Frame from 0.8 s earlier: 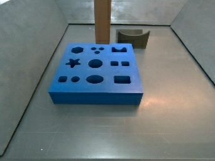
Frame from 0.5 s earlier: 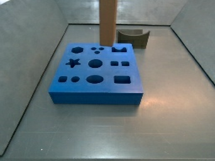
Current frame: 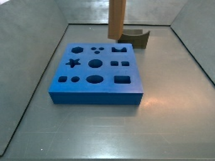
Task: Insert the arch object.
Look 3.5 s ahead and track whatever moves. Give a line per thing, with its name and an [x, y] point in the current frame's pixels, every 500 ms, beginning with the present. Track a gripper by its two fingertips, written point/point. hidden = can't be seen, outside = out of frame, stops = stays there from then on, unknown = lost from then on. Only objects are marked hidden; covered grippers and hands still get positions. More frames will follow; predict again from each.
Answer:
brown arch block: [117, 13] [121, 9] [121, 12] [121, 15] [121, 20] [120, 23] [121, 26] [121, 33]
gripper: outside outside outside [133, 1]/outside [132, 10]/[129, 5] [130, 13]/[128, 9] [130, 18]/[129, 13] [132, 27]/[131, 22]

